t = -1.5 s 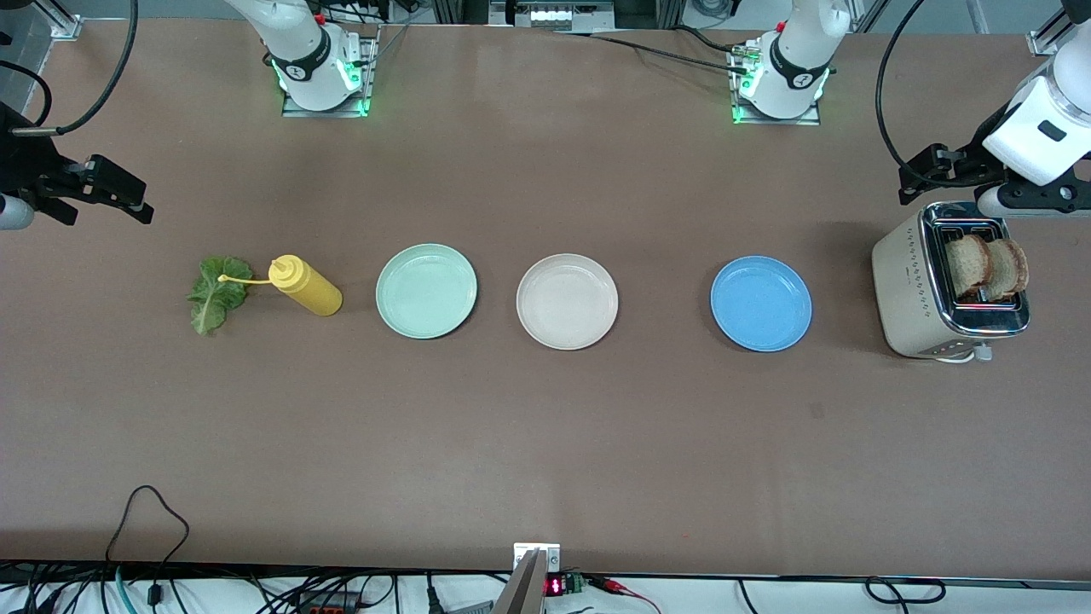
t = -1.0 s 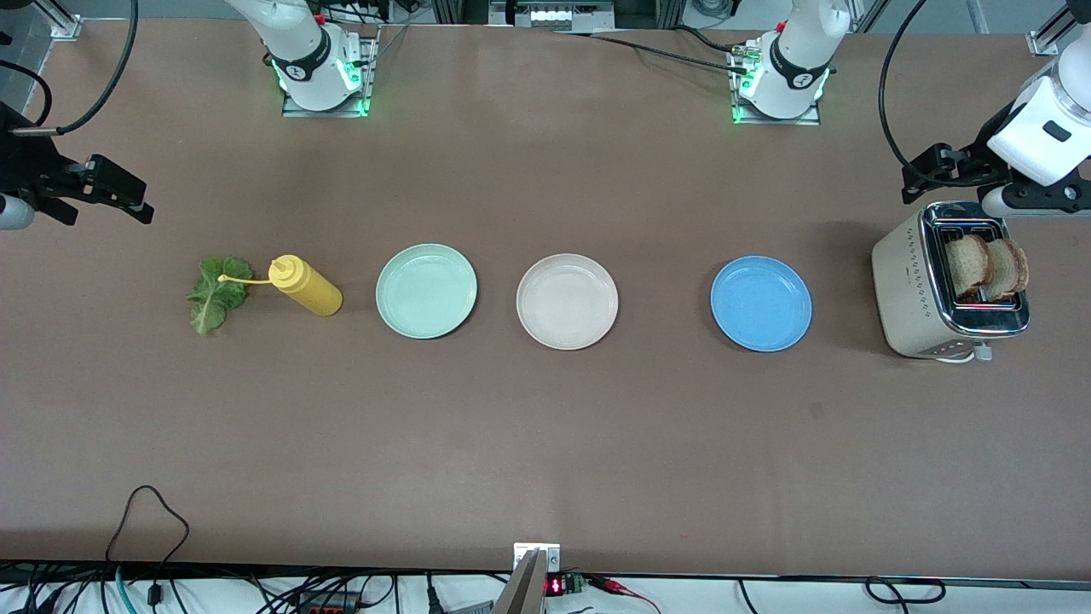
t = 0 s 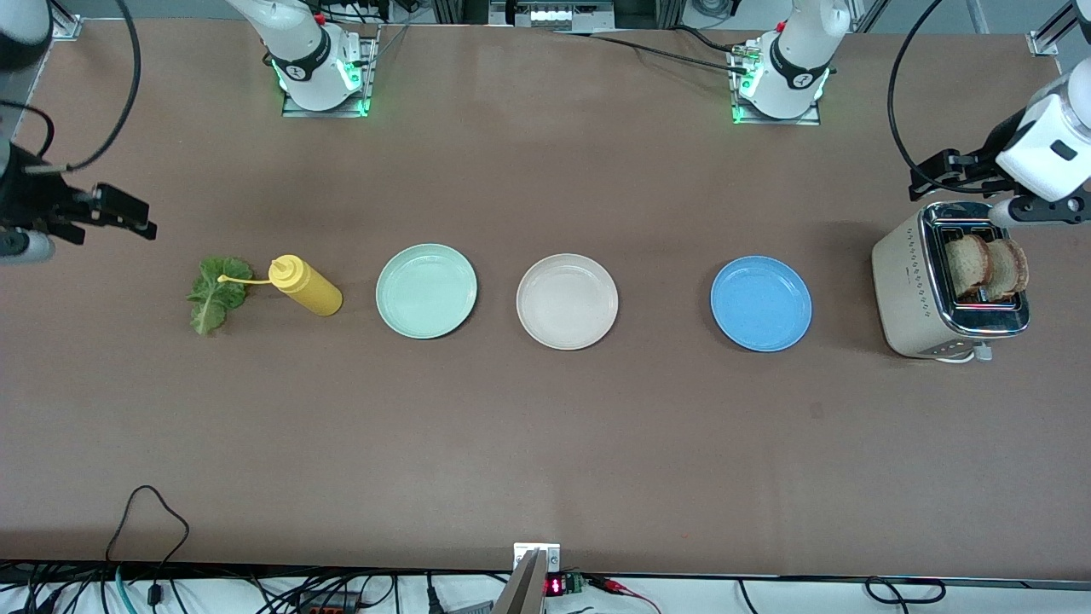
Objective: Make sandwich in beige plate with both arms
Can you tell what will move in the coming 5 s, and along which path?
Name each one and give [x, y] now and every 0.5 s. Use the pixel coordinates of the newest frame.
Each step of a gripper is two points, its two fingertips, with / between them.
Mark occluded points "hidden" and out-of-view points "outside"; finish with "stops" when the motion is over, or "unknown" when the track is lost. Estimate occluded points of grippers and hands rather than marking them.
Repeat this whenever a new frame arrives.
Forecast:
slice of bread: [965, 266] [965, 266] [965, 266] [965, 266] [965, 266] [965, 266] [965, 266] [973, 250] [955, 233] [805, 256] [665, 292]
robot's left gripper: [913, 194]/[980, 192] [953, 202]/[1021, 204] [990, 244]/[1053, 248] [965, 260]/[1022, 264] [961, 260]/[997, 262] [960, 261]/[991, 264] [970, 260]/[975, 260] [994, 236]/[998, 236] [978, 215]/[983, 216] [825, 242]/[829, 244] [679, 285]/[682, 286]
robot's right gripper: [85, 240]/[151, 236] [95, 291]/[155, 288] [129, 309]/[184, 306] [150, 324]/[202, 320] [152, 324]/[203, 321] [139, 321]/[192, 315] [131, 309]/[186, 301] [140, 305]/[192, 293] [155, 300]/[198, 276] [154, 306]/[191, 272] [164, 307]/[194, 264]

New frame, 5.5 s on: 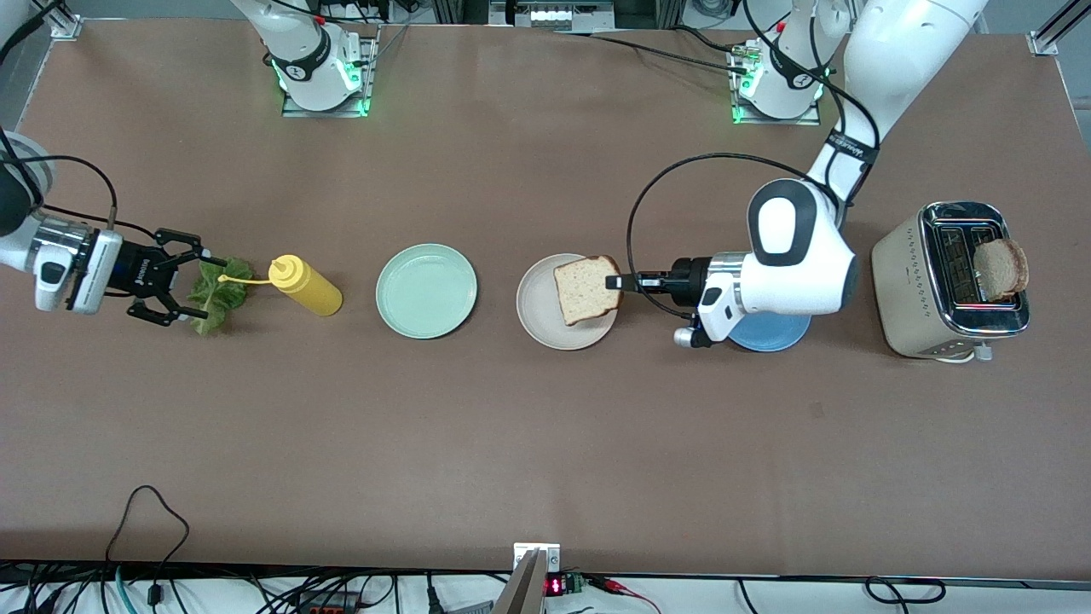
slice of bread: [586, 290] [567, 294] [558, 294] [560, 292] [567, 297] stops
yellow squeeze bottle: [305, 285] [305, 285] [305, 285] [308, 285] [313, 285] [315, 285] [314, 288] [310, 295] [309, 309] [335, 325] [393, 324]
robot's left gripper: [605, 283]/[608, 283] [587, 287]/[589, 288] [576, 285]/[577, 286] [576, 282]/[579, 283] [587, 285]/[602, 294] [621, 284]/[643, 305] [689, 278]/[712, 307] [743, 268]/[774, 299] [810, 263]/[856, 289] [874, 261]/[937, 279] [955, 269]/[1030, 272]
robot's right gripper: [209, 314]/[227, 266] [241, 312]/[254, 266] [272, 309]/[283, 264] [294, 311]/[305, 267] [311, 311]/[321, 266] [325, 309]/[333, 264] [333, 304]/[339, 270] [331, 312]/[336, 284] [327, 332]/[334, 303] [347, 346]/[354, 323] [399, 346]/[408, 324]

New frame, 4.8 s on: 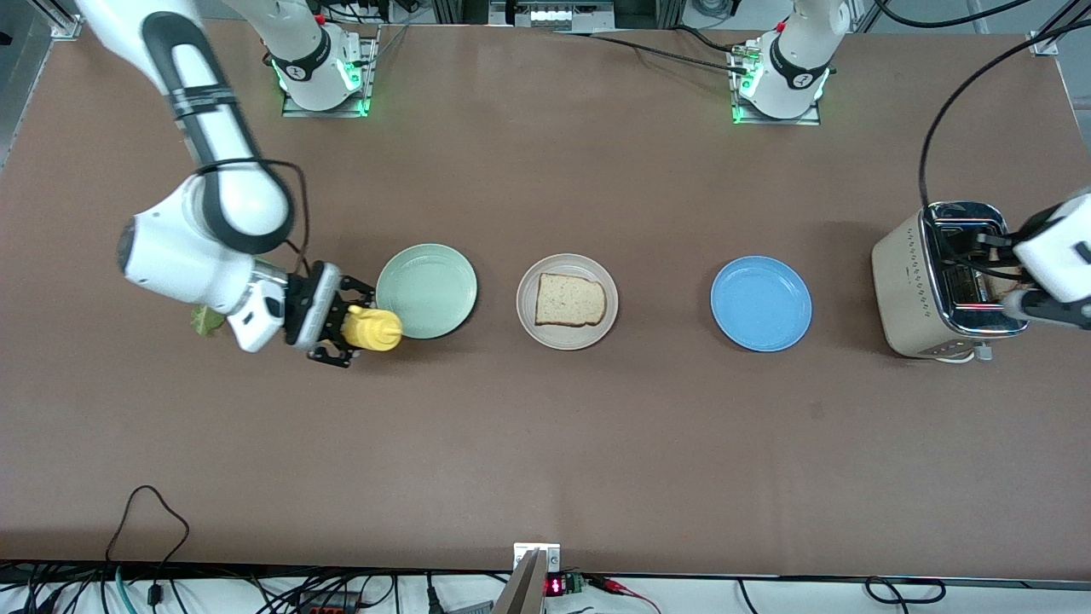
yellow squeeze bottle: [370, 327] [422, 318] [448, 298] [476, 287] [482, 288] [488, 290] [493, 292] [453, 312] [414, 332] [361, 322] [304, 305]
robot's left gripper: [940, 264]/[1013, 276] [957, 276]/[1032, 277] [949, 272]/[1020, 274] [913, 258]/[984, 261] [915, 236]/[986, 242] stops
robot's right gripper: [374, 348]/[382, 325] [422, 339]/[430, 317] [450, 321]/[456, 301] [474, 313]/[477, 294] [475, 314]/[474, 298] [488, 312]/[486, 298] [491, 317]/[489, 303] [472, 336]/[475, 319] [400, 352]/[408, 328] [329, 356]/[337, 329] [295, 337]/[300, 310]

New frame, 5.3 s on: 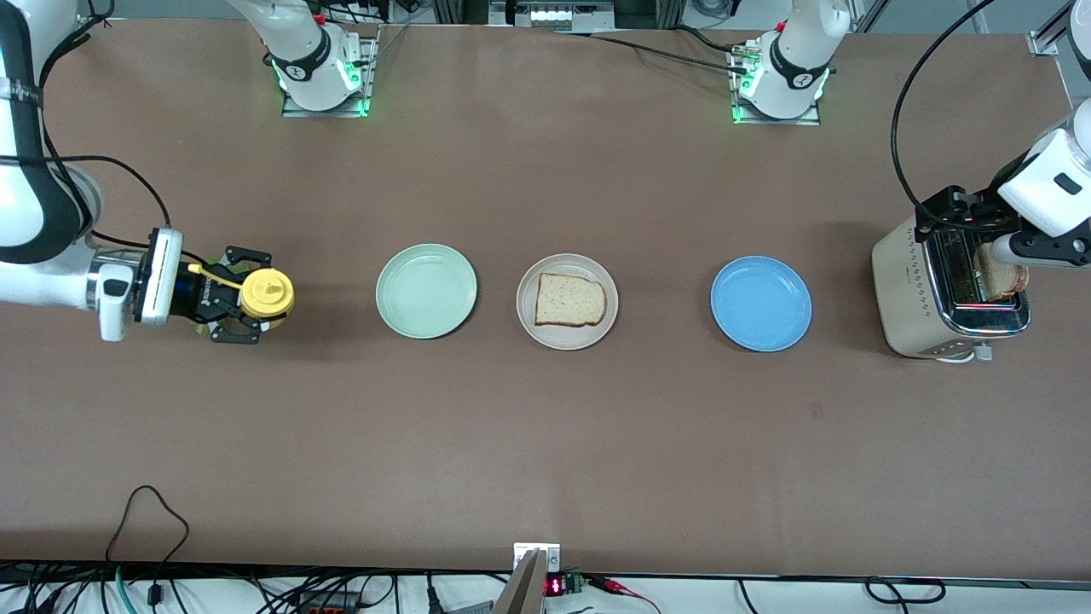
yellow squeeze bottle: [266, 293] [284, 273] [311, 273] [313, 274] [304, 275] [295, 276] stops
robot's right gripper: [295, 316]/[299, 291] [308, 289]/[312, 267] [332, 284]/[336, 264] [332, 289]/[337, 259] [298, 307]/[307, 262] [250, 299]/[258, 253] [188, 293]/[199, 244] [151, 293]/[181, 254] [159, 280]/[201, 268] [164, 298]/[208, 299] [178, 313]/[219, 314]

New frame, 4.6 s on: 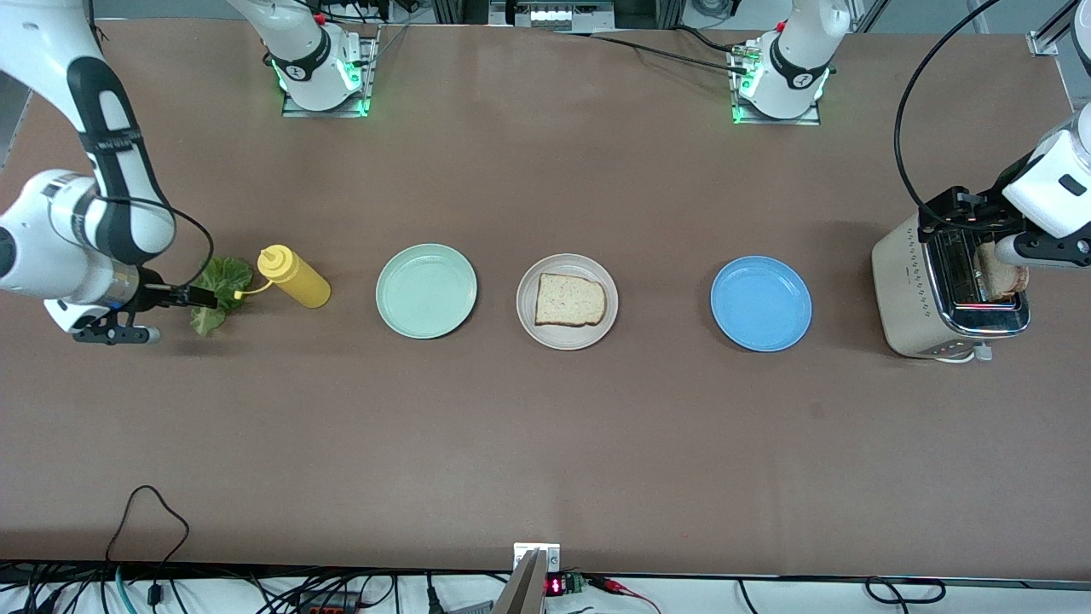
green lettuce leaf: [218, 293] [218, 293] [218, 294] [199, 302] [161, 304] [180, 291] [286, 288] [391, 285] [496, 294] [539, 302] [554, 304]
robot's right gripper: [167, 302]/[210, 303] [180, 314]/[218, 314] [198, 316]/[205, 316] [177, 326]/[179, 326] [144, 325]/[146, 324] [153, 310]/[155, 309] [261, 297]/[263, 295] [415, 276]/[416, 274] [524, 293]/[525, 291] [560, 307]/[561, 305] [576, 306]/[577, 304]

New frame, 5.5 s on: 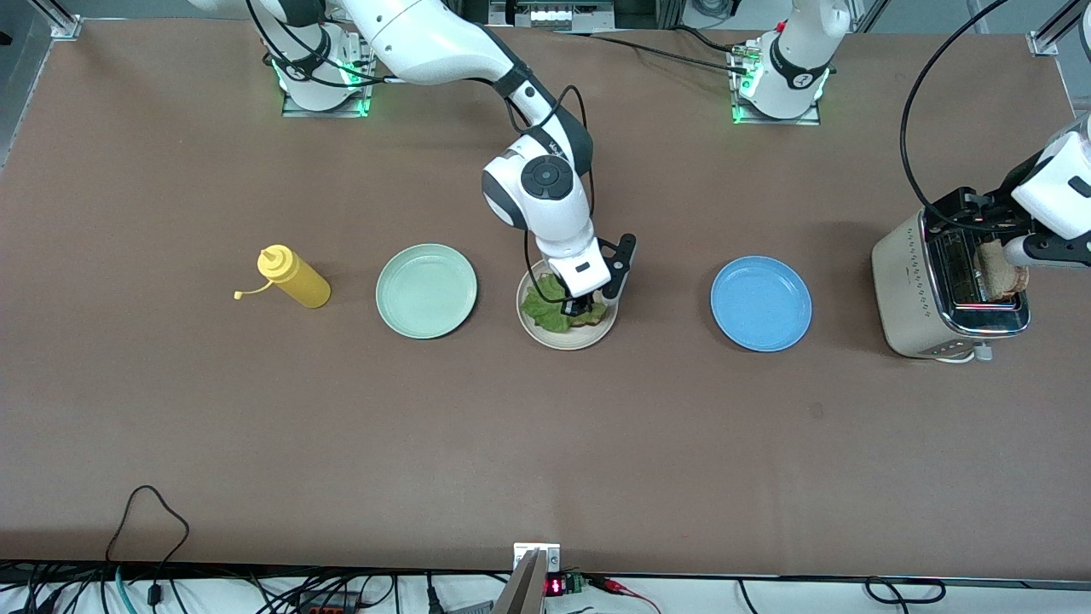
slice of bread: [999, 269] [999, 269] [999, 269] [999, 269] [999, 269] [999, 269] [999, 269] [1010, 253] [1012, 226] [908, 225] [798, 237]
robot's left gripper: [928, 236]/[998, 240] [926, 236]/[996, 240] [930, 240]/[997, 242] [1000, 262]/[1066, 258] [1021, 258]/[1081, 257] [993, 258]/[1035, 258] [1004, 265]/[1015, 265] [1016, 253]/[1022, 253] [1050, 201]/[1056, 201] [951, 219]/[957, 221] [783, 235]/[787, 236]
robot's right gripper: [587, 310]/[588, 306] [581, 316]/[592, 288] [501, 319]/[531, 276] [331, 348]/[384, 308] [196, 311]/[263, 287] [108, 250]/[180, 240] [101, 221]/[172, 221] [112, 208]/[181, 208] [96, 208]/[166, 210] stops

